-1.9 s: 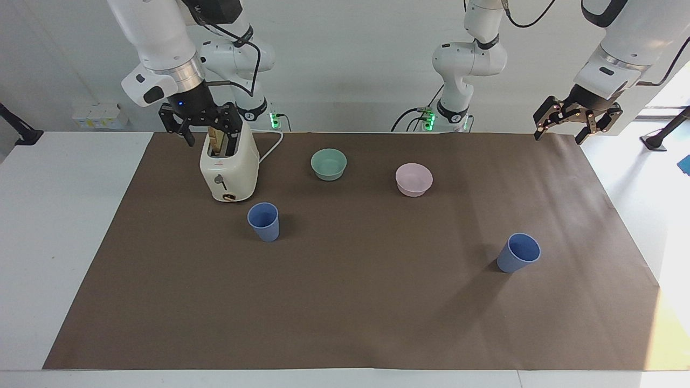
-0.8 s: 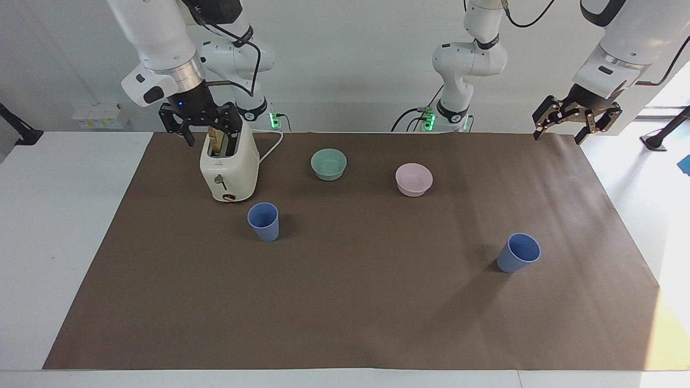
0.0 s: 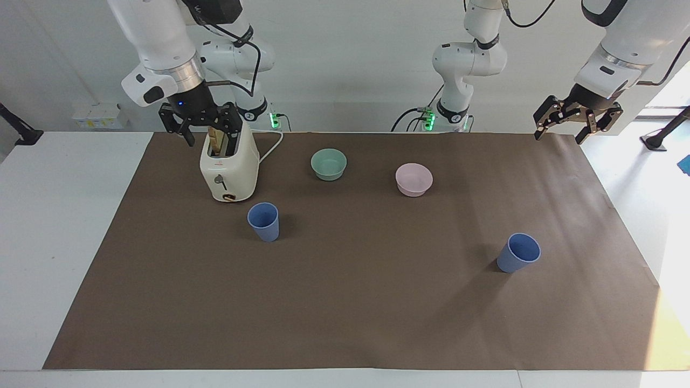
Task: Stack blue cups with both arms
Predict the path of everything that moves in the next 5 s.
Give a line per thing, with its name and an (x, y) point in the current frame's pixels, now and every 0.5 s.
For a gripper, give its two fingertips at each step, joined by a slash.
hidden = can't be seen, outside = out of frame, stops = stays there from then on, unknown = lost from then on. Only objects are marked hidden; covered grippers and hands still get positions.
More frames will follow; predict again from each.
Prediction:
robot's left gripper: (540, 137)/(579, 140) (540, 137)/(579, 140) (540, 137)/(579, 140) (540, 137)/(579, 140) (540, 137)/(578, 140) (540, 137)/(578, 140) (540, 137)/(578, 140) (540, 137)/(578, 140) (539, 138)/(577, 141) (532, 156)/(568, 159) (526, 181)/(561, 184)

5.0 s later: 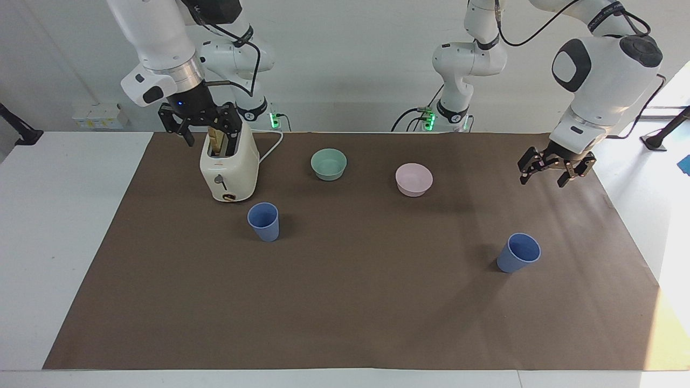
blue cup: (519, 252) (519, 252) (519, 252) (518, 252) (516, 252) (512, 240) (465, 229) (401, 219) (363, 216) stops
robot's left gripper: (526, 182)/(561, 185) (534, 212)/(568, 212) (528, 245)/(559, 245) (528, 254)/(546, 254) (532, 254)/(533, 254) (533, 245)/(534, 245) (481, 230)/(483, 231) (410, 221)/(412, 221) (375, 216)/(376, 216) (366, 217)/(382, 217) (385, 216)/(413, 215)
robot's right gripper: (194, 144)/(233, 143) (194, 144)/(233, 143) (194, 143)/(233, 143) (194, 143)/(233, 143) (193, 143)/(233, 143) (193, 144)/(232, 144) (193, 144)/(232, 144) (193, 144)/(232, 144) (194, 144)/(233, 144) (193, 146)/(232, 146) (204, 176)/(241, 175)

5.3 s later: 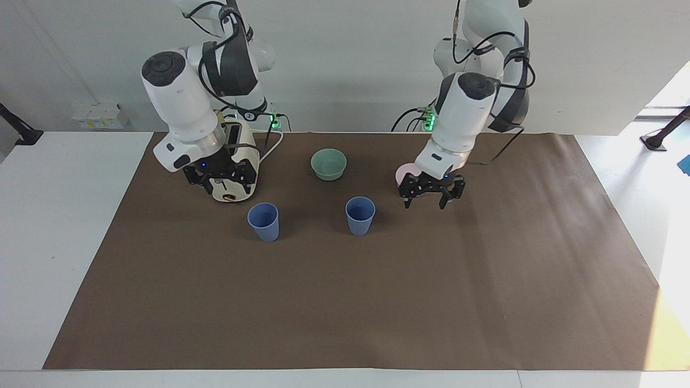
blue cup: (264, 221) (264, 221) (265, 221) (271, 223) (310, 208) (351, 194) (366, 192) (363, 196) (360, 200) (361, 205) (362, 212)
robot's left gripper: (422, 201)/(454, 202) (509, 169)/(546, 173) (541, 148)/(580, 152) stops
robot's right gripper: (216, 199)/(250, 199) (228, 219)/(260, 218) (243, 221)/(261, 221) (256, 222)/(258, 222) (289, 208)/(291, 208) (341, 187)/(342, 187) (350, 188)/(351, 188) (345, 193)/(347, 193) (346, 195)/(348, 195) (339, 199)/(355, 201) (326, 190)/(358, 194)

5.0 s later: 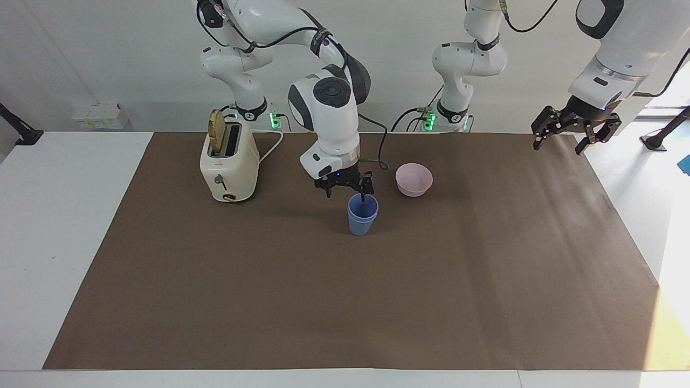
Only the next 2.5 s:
robot's right gripper: (325, 188)/(357, 192) (255, 155)/(293, 158) (203, 132)/(245, 134) (192, 141)/(231, 142) stops

